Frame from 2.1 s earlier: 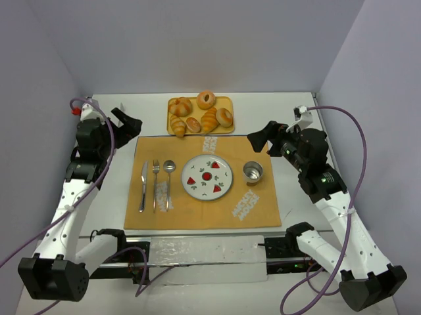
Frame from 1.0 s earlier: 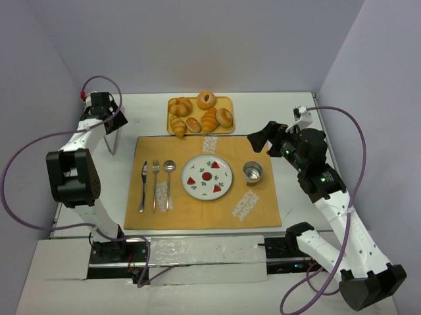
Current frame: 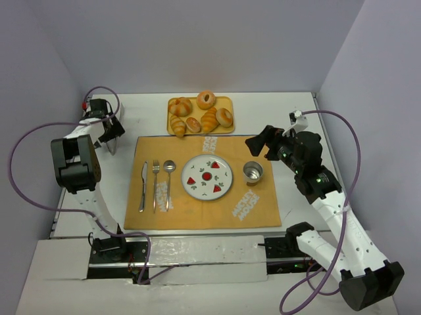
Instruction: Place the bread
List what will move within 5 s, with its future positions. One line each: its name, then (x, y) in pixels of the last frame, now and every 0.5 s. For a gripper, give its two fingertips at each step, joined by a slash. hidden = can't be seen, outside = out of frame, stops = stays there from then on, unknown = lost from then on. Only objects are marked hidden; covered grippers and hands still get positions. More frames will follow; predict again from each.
metal tongs: (111, 127) (110, 128) (111, 127) (111, 127) (115, 126) (117, 125) (117, 125) (117, 125) (116, 125) (118, 126) (114, 112)
robot's left gripper: (101, 146)/(118, 136) (106, 144)/(123, 136) (105, 143)/(123, 134) (108, 142)/(124, 134) (115, 141)/(130, 132) (115, 140)/(131, 132) (114, 140)/(131, 131) (111, 140)/(127, 132) (116, 137)/(124, 133) (118, 138)/(126, 134) (114, 128)/(125, 122)

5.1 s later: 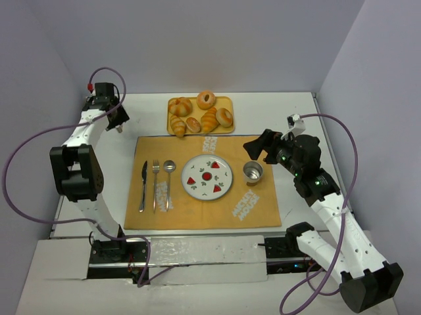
metal tongs: (113, 109) (128, 108) (153, 111) (168, 121) (173, 128) (175, 131) (176, 132) (178, 133) (180, 132) (189, 160) (197, 181)
striped croissant: (178, 126) (178, 126) (178, 126) (178, 126) (178, 126) (178, 126) (178, 125) (181, 121) (184, 112) (198, 142) (209, 164)
robot's left gripper: (114, 126)/(124, 121) (125, 121)/(136, 117) (146, 121)/(160, 118) (162, 131)/(175, 129) (165, 141)/(178, 139) (166, 143)/(179, 142) (169, 144)/(178, 143) (169, 144)/(178, 144) (174, 142)/(183, 142) (183, 171)/(192, 172) (188, 192)/(197, 194)

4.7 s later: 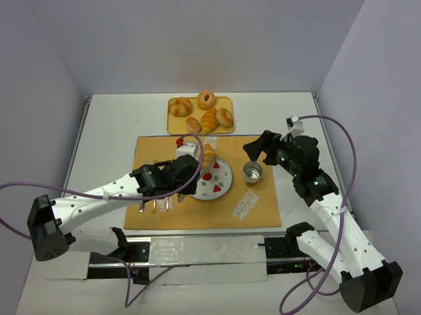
metal tongs: (196, 176) (199, 185) (199, 187) (198, 185) (185, 164) (148, 121) (128, 110) (120, 121) (117, 128) stops
striped croissant: (207, 159) (210, 170) (212, 173) stops
robot's left gripper: (187, 183)/(196, 185) (190, 195)/(199, 197) (189, 196)/(202, 199) (188, 195)/(201, 197) (179, 174)/(193, 174) (143, 131)/(155, 126) (121, 129)/(132, 124) (115, 133)/(126, 128) (114, 144)/(127, 137) (111, 139)/(126, 131) (123, 108)/(142, 100)

